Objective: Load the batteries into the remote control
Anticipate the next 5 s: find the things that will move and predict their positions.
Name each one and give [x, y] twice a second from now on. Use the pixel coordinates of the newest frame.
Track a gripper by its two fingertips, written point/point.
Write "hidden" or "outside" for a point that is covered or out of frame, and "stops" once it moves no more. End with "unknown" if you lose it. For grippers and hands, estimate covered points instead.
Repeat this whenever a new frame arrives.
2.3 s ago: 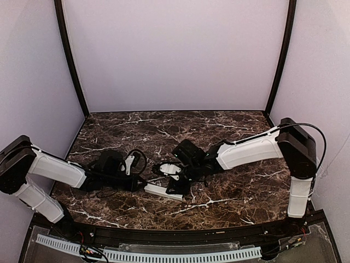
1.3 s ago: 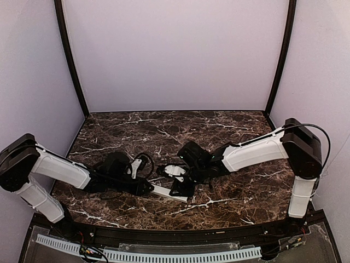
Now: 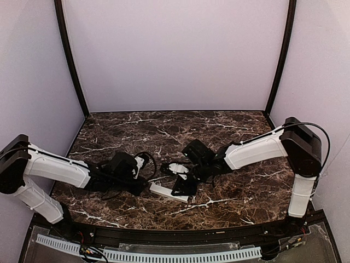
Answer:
white remote control: [169, 193] [172, 194] [173, 195] [175, 196] [176, 198] [178, 200] [178, 202] [178, 205] [178, 207] [179, 206] [180, 204]
left gripper: [147, 187]/[148, 184] [151, 195]/[152, 191] [147, 191]/[149, 188] [146, 192]/[148, 188] [150, 199]/[153, 194] [154, 206]/[157, 199] [162, 210]/[165, 201] [172, 212]/[174, 203] [177, 213]/[179, 203] [175, 213]/[178, 203] [175, 210]/[178, 200]
right gripper: [172, 195]/[182, 196] [174, 196]/[184, 197] [177, 199]/[185, 198] [179, 201]/[187, 200] [181, 202]/[187, 201] [182, 204]/[187, 201] [183, 206]/[188, 203] [184, 208]/[189, 205] [185, 209]/[190, 206] [185, 200]/[189, 198] [189, 187]/[193, 187]

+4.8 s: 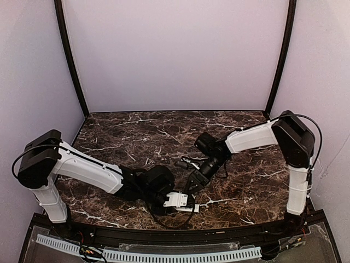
white remote control: [179, 206] [182, 200] [182, 200] [182, 200] [182, 200] [182, 200] [182, 200] [182, 200] stops
left gripper: [174, 213]/[177, 202] [177, 206]/[179, 196] [178, 206]/[180, 196] [156, 187]/[159, 182] [145, 196]/[146, 193] [158, 196]/[158, 194] [162, 196]/[162, 194] [165, 199]/[165, 197] stops
right gripper: [185, 193]/[189, 193] [196, 178]/[200, 179] [198, 179]/[202, 181] [191, 181]/[196, 183] [182, 195]/[188, 196] [183, 200]/[189, 201] [182, 201]/[188, 201] stops

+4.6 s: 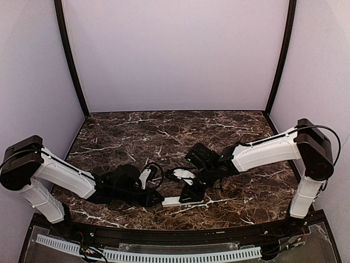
left gripper: [164, 201]/[164, 198] [166, 200]/[166, 197] [170, 201]/[170, 199] [170, 203]/[170, 201] [169, 203]/[169, 200] [168, 202]/[168, 199] [168, 200]/[169, 198] [168, 199]/[169, 196] [168, 197]/[169, 194] [169, 196]/[170, 193] [170, 194]/[171, 191]
right gripper: [179, 202]/[186, 202] [180, 201]/[187, 202] [185, 200]/[191, 201] [195, 197]/[200, 199] [204, 197]/[208, 199] [205, 199]/[208, 201] [204, 199]/[207, 201] [204, 199]/[207, 201] [204, 199]/[207, 201] [205, 200]/[208, 201] [205, 197]/[209, 198]

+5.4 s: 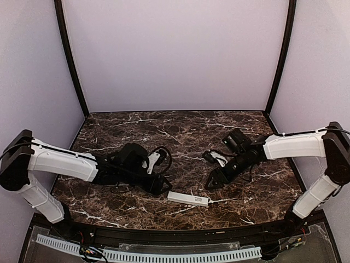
white remote control: [188, 199] [188, 199] [188, 199] [190, 194] [192, 183] [193, 173] [195, 163] [197, 160] [197, 162] [197, 164] [201, 174]
left gripper: [168, 191]/[172, 186] [179, 190]/[184, 186] [179, 200]/[183, 191] [179, 200]/[182, 189] [180, 190]/[181, 179] [181, 181]/[181, 171] [184, 174]/[184, 165] [184, 169]/[182, 158] [181, 166]/[176, 151] [178, 163]/[170, 143] [174, 158]/[162, 145]
right gripper: [206, 187]/[210, 189] [213, 168]/[218, 172] [217, 168]/[225, 162] [218, 167]/[228, 156] [217, 165]/[226, 153] [216, 163]/[223, 150] [209, 161]/[218, 144] [205, 160]/[214, 143] [204, 160]/[212, 146] [202, 159]/[210, 149] [201, 169]/[207, 160]

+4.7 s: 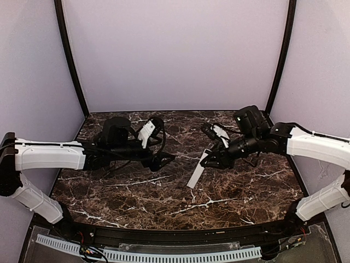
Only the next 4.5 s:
white remote control: [199, 169] [203, 178] [203, 178] [197, 181] [196, 181] [199, 185] [202, 190] [205, 198] [203, 199] [201, 200]
left gripper: [175, 157]/[162, 141] [174, 159]/[162, 148] [186, 172]/[180, 165] [191, 178]/[185, 170] [186, 179]/[180, 173] [162, 167]/[162, 160] [147, 161]/[151, 154] [144, 161]/[148, 154] [141, 149]/[144, 143] [138, 136]/[141, 130]
right gripper: [201, 164]/[208, 155] [201, 174]/[207, 165] [200, 174]/[206, 166] [195, 179]/[200, 171] [193, 178]/[198, 172] [194, 182]/[200, 178] [193, 188]/[200, 185] [191, 197]/[197, 192] [195, 179]/[204, 178] [200, 158]/[212, 161]

